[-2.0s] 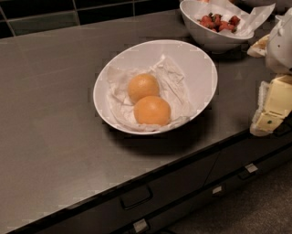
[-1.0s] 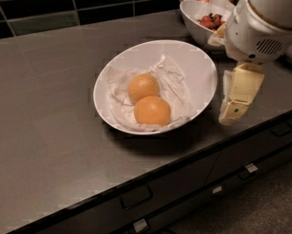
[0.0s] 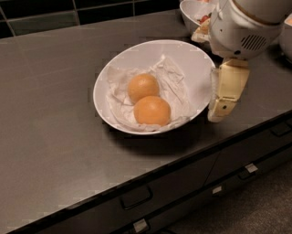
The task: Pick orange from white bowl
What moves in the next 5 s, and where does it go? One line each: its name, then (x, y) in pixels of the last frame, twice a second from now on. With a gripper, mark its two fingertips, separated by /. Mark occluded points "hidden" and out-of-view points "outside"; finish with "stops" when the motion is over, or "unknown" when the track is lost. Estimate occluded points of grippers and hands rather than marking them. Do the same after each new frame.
robot gripper: (193, 39)/(213, 119) (170, 36)/(197, 113) (162, 35)/(192, 111) (147, 31)/(191, 102) (141, 26)/(190, 96) (138, 25)/(197, 91) (129, 30)/(197, 85) (122, 37)/(195, 85) (119, 33)/(190, 82) (115, 32)/(186, 80) (109, 38)/(184, 78)

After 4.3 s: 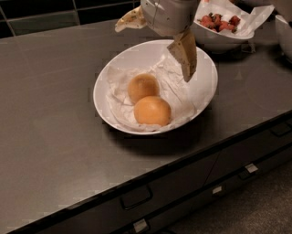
robot gripper: (117, 30)/(187, 81) (111, 36)/(185, 79) (106, 42)/(182, 77) (102, 48)/(181, 77) (105, 53)/(182, 80) (107, 58)/(182, 83) (110, 62)/(180, 84) (114, 66)/(176, 86) (115, 70)/(173, 89) (118, 76)/(166, 91) (120, 78)/(164, 92)

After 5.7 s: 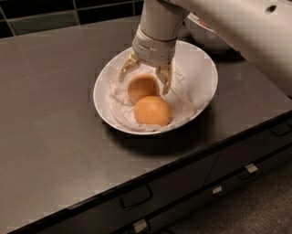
robot gripper: (121, 81)/(164, 94) (121, 83)/(164, 95) (121, 85)/(164, 96) (120, 87)/(164, 96) (120, 89)/(164, 96) (120, 91)/(164, 97) (120, 93)/(163, 98) (122, 94)/(162, 98) stops

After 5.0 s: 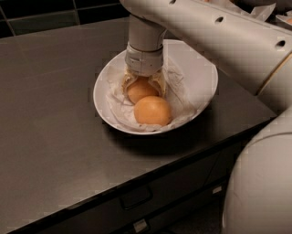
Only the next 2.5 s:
orange: (143, 90) (146, 84) (148, 79) (151, 74) (154, 68) (156, 65)
robot gripper: (124, 94)/(162, 98) (126, 88)/(165, 95) (127, 82)/(167, 91) (130, 75)/(170, 88) (132, 68)/(174, 85) (133, 63)/(176, 82)

